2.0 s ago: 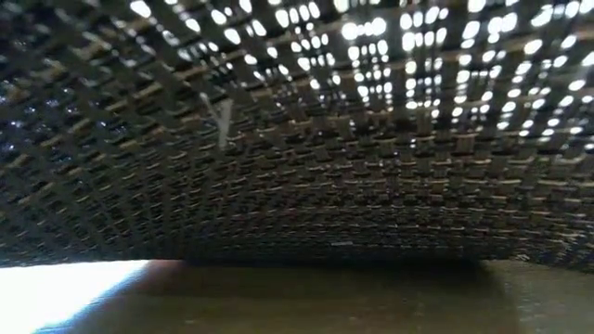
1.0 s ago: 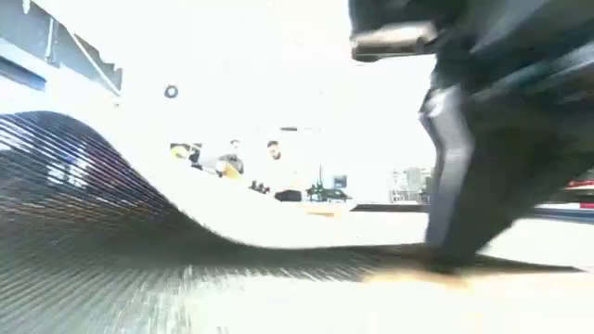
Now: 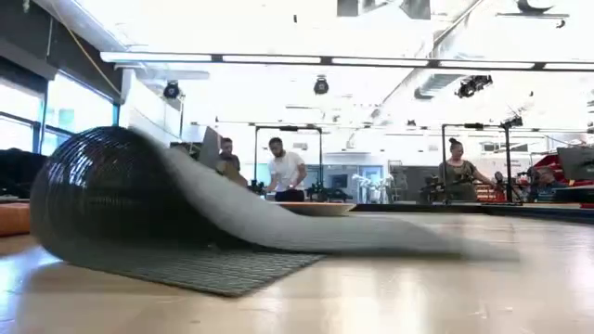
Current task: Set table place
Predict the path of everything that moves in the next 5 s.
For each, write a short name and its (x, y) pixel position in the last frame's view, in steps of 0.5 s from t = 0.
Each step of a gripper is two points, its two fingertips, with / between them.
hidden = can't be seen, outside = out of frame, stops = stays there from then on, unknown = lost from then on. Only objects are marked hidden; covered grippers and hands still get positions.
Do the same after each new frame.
dark woven placemat: (195, 218) (200, 220) (204, 222) (209, 225) (351, 125) (467, 137) (495, 177) (484, 189) (448, 205) (391, 223) (334, 240)
left gripper: outside outside outside outside outside outside outside (302, 229)/(309, 228) (265, 233)/(273, 232) (204, 240)/(214, 239) (143, 247)/(154, 246)
right gripper: outside outside outside (425, 260)/(445, 260) outside (509, 60)/(520, 58) (499, 46)/(511, 45) (530, 49)/(543, 48) (548, 66)/(559, 65) (535, 81)/(545, 79) (523, 95)/(530, 94)

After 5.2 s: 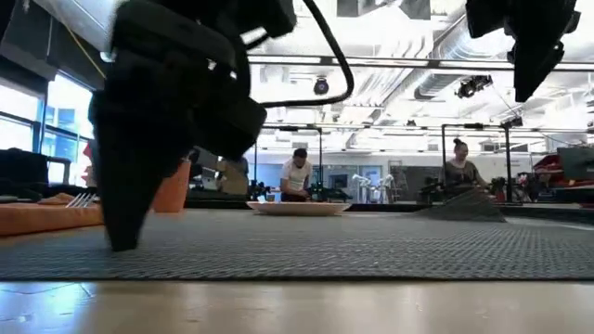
dark woven placemat: (311, 247) (311, 246) (311, 244) (311, 243) (308, 248) (303, 251) (301, 253) (298, 257) stops
spoon with orange handle: hidden hidden hidden hidden hidden hidden (515, 204) (490, 223) (475, 235) stops
left gripper: (119, 250)/(130, 249) (150, 242)/(160, 242) (181, 235)/(190, 235) (213, 228)/(220, 228) (211, 230)/(219, 230) (225, 232)/(232, 232) (226, 227)/(235, 227) (209, 216)/(218, 216) (208, 190)/(217, 190) (232, 141)/(238, 141) (255, 93)/(260, 92)
right gripper: (518, 101)/(524, 100) outside outside outside outside outside (480, 198)/(498, 199) (446, 197)/(480, 204) (414, 199)/(447, 205) (385, 207)/(392, 199) (356, 214)/(336, 193)

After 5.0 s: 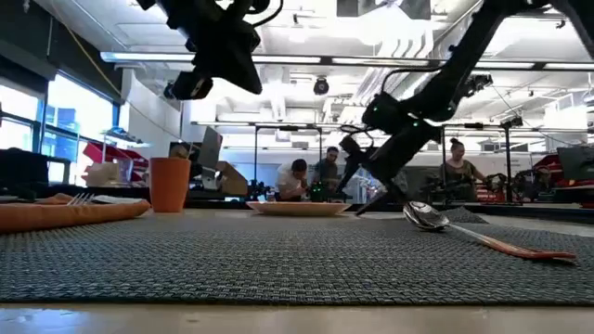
orange patterned plate: (299, 208) (296, 207) (288, 189) (275, 139) (275, 182) (282, 212) (284, 213) (283, 218) stops
metal fork: (71, 206) (71, 206) (71, 206) (71, 206) (71, 206) (71, 206) (71, 206) (71, 206) (71, 206) (82, 206) (100, 206)
left gripper: (255, 93)/(260, 92) (253, 93)/(258, 91) (238, 41)/(243, 39) outside outside (144, 28)/(153, 13) (84, 69)/(106, 53) (54, 132)/(84, 115) (61, 193)/(79, 186) (75, 218)/(84, 216) (98, 217)/(107, 215)
right gripper: (356, 214)/(336, 193) (343, 213)/(333, 201) (333, 180)/(333, 172) (352, 128)/(347, 118) (348, 173)/(343, 161) (341, 205)/(333, 181) (336, 172)/(327, 142) (337, 153)/(326, 121) stops

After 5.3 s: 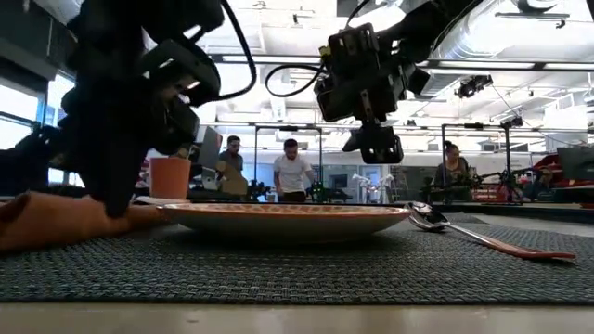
orange cup: (169, 185) (169, 185) (169, 185) (169, 185) (169, 185) (168, 167) (167, 159) (170, 168) (174, 174) stops
left gripper: (112, 216)/(121, 214) (128, 188)/(150, 173) (184, 115)/(199, 102) (179, 138)/(189, 132) (175, 161)/(180, 162) (170, 150)/(175, 148) (168, 145)/(173, 141) (168, 150)/(173, 147) (177, 133)/(183, 126) (199, 82)/(207, 69) (209, 61)/(217, 45)
right gripper: (343, 150)/(329, 121) (343, 149)/(329, 119) (351, 115)/(342, 85) (351, 112)/(339, 81) (352, 109)/(337, 77) (352, 109)/(335, 78) (351, 112)/(334, 80) (351, 115)/(333, 83) (385, 118)/(366, 89) (471, 126)/(447, 104) (553, 58)/(538, 46)

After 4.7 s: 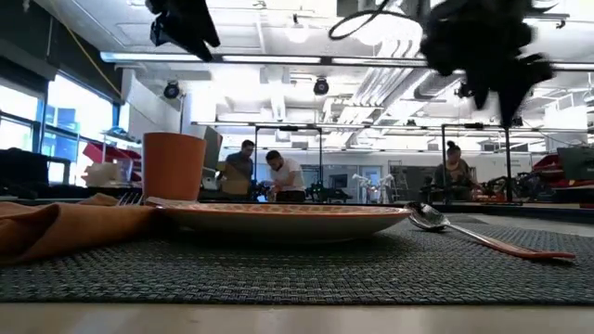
dark woven placemat: (297, 260) (297, 260) (297, 260) (297, 260) (297, 260) (297, 260) (297, 260) (297, 260) (291, 259) (285, 259) (278, 258)
spoon with orange handle: (475, 235) (475, 235) (475, 235) (475, 235) (475, 235) (475, 235) (475, 235) (475, 235) (450, 233) (426, 232) (401, 231)
orange patterned plate: (283, 222) (283, 222) (283, 222) (283, 222) (283, 222) (283, 222) (283, 222) (283, 222) (262, 221) (240, 220) (219, 220)
folded orange napkin: (74, 227) (74, 227) (74, 227) (74, 227) (74, 227) (74, 227) (74, 227) (74, 227) (65, 225) (56, 222) (46, 220)
metal fork: (117, 208) (117, 208) (117, 208) (117, 208) (117, 208) (117, 208) (117, 208) (117, 208) (101, 207) (85, 207) (69, 206)
orange cup: (174, 174) (174, 174) (174, 174) (174, 174) (174, 174) (174, 174) (174, 174) (174, 174) (158, 174) (142, 174) (126, 173)
knife with orange handle: hidden hidden hidden hidden hidden (568, 228) (566, 234) (566, 234) (549, 235) (532, 236) (515, 238)
left gripper: (208, 61)/(217, 46) (214, 57)/(222, 40) (226, 47)/(233, 28) (232, 41)/(240, 19) (236, 37)/(244, 14) (236, 35)/(244, 11) (235, 36)/(242, 12) stops
right gripper: (506, 129)/(480, 109) (553, 58)/(538, 46) outside outside outside outside (581, 228)/(590, 228) (577, 234)/(588, 234) (553, 224)/(556, 225) (528, 214)/(523, 215) (503, 204)/(490, 206)

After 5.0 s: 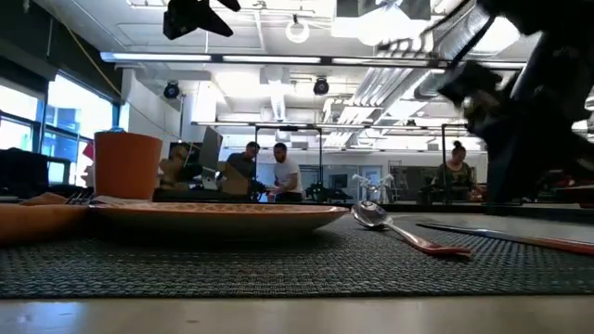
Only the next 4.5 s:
left gripper: (232, 34)/(239, 9) (204, 25)/(208, 16) (195, 17)/(197, 14) (198, 14)/(199, 11) (199, 14)/(200, 10) (194, 7)/(195, 3) (177, 35)/(177, 23) (166, 64)/(166, 52) (160, 93)/(160, 88) (160, 93)/(160, 88)
right gripper: (503, 204)/(490, 206) (489, 84)/(485, 81) (484, 45)/(484, 40) (477, 68)/(477, 63) (473, 80)/(473, 74) stops

